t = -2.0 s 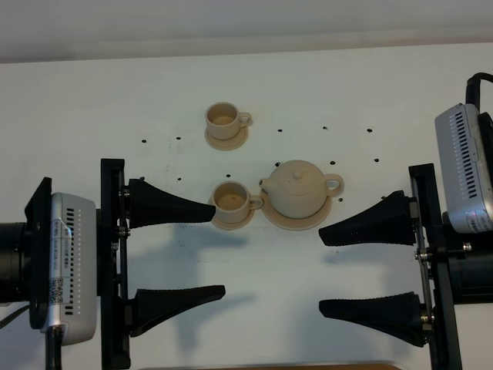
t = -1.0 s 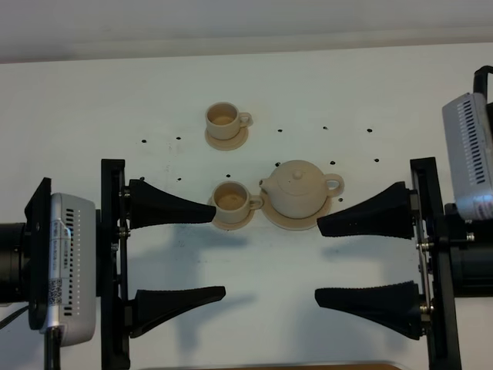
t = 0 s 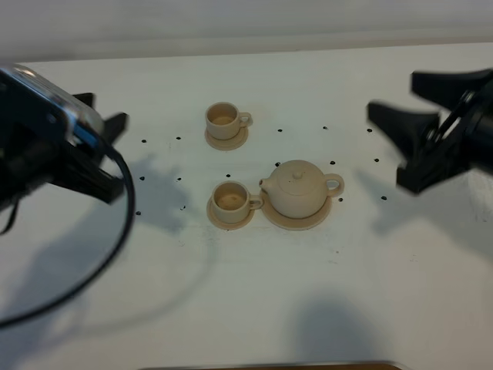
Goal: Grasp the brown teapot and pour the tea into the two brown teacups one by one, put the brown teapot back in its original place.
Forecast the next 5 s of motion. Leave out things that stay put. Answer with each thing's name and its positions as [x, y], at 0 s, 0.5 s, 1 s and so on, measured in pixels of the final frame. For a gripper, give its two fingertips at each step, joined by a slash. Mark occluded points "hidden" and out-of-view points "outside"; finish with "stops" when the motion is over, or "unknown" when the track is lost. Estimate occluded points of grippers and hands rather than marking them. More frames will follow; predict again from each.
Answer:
left gripper: [93, 99]/[126, 119] [0, 66]/[27, 86] outside outside outside outside outside outside outside outside [0, 62]/[17, 62]
right gripper: [412, 82]/[368, 110] [462, 53]/[420, 71] [489, 52]/[447, 68] [482, 63]/[440, 78] [476, 68]/[436, 83] [474, 71]/[434, 86] [474, 72]/[434, 86] [465, 76]/[425, 92] [454, 81]/[415, 98] [444, 86]/[405, 105] [435, 93]/[398, 111]

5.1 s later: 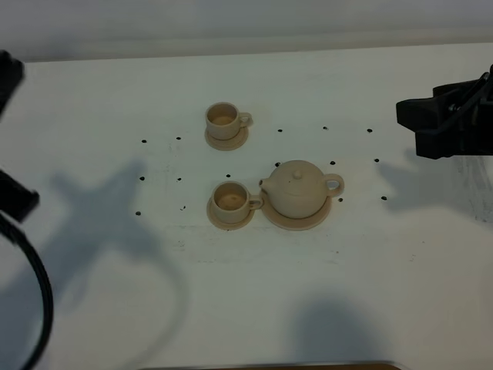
right gripper: [434, 94]/[397, 112] [428, 90]/[392, 107] [420, 92]/[385, 109] [418, 92]/[384, 109] [398, 108]/[366, 123] [378, 125]/[349, 138] [359, 139]/[333, 151] [353, 143]/[328, 156] [352, 149]/[329, 166] [355, 158]/[335, 180] [357, 167]/[340, 194]

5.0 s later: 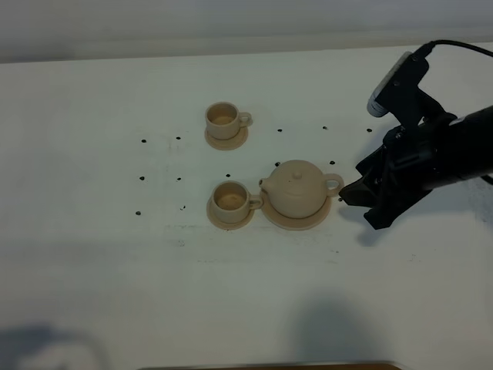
right gripper: [357, 167]/[340, 194] [357, 164]/[348, 191] [356, 160]/[355, 188] [352, 158]/[358, 186] [338, 164]/[344, 192] [330, 167]/[337, 193] [328, 167]/[334, 191] [327, 171]/[332, 189] [329, 176]/[331, 187] stops

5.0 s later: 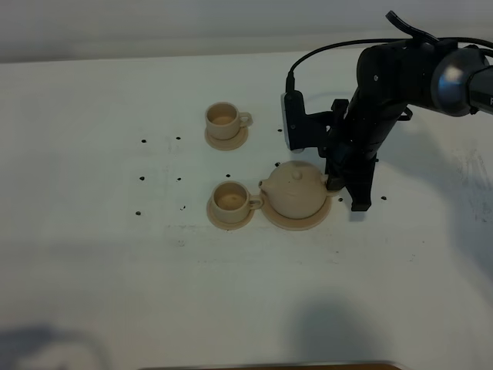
brown teapot: [298, 190] [294, 186] [293, 183] [289, 179] [291, 180] [291, 179] [284, 173] [274, 163] [274, 162] [271, 159] [268, 146]
right gripper: [329, 179]/[331, 188] [324, 173]/[326, 183] [323, 170]/[326, 179] [320, 165]/[322, 174] [320, 163]/[323, 173] [319, 162]/[321, 171] [312, 156]/[314, 165] [301, 148]/[303, 157] [301, 147]/[303, 156] [298, 146]/[301, 155] [295, 136]/[298, 145]

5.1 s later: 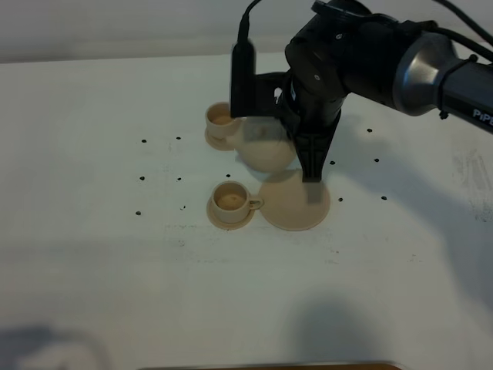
brown teapot: [267, 143] [265, 140] [263, 141] [266, 146] [269, 147] [265, 150] [260, 163] [271, 168] [276, 170] stops
right gripper: [295, 134]/[297, 143] [293, 132]/[295, 141] [291, 133]/[293, 142] [293, 135]/[296, 144] [296, 135]/[298, 144] [292, 137]/[294, 147] [287, 150]/[290, 160] [297, 153]/[300, 163] [302, 155]/[304, 164] stops

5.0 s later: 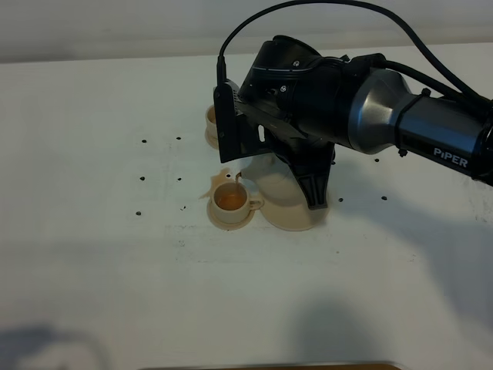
right gripper: [303, 153]/[306, 163] [305, 155]/[307, 164] [303, 154]/[306, 163] [302, 153]/[304, 162] [301, 152]/[303, 161] [299, 151]/[301, 160] [297, 149]/[299, 158] [298, 145]/[300, 154] [298, 145]/[300, 154] [295, 144]/[297, 153] [293, 143]/[295, 152]

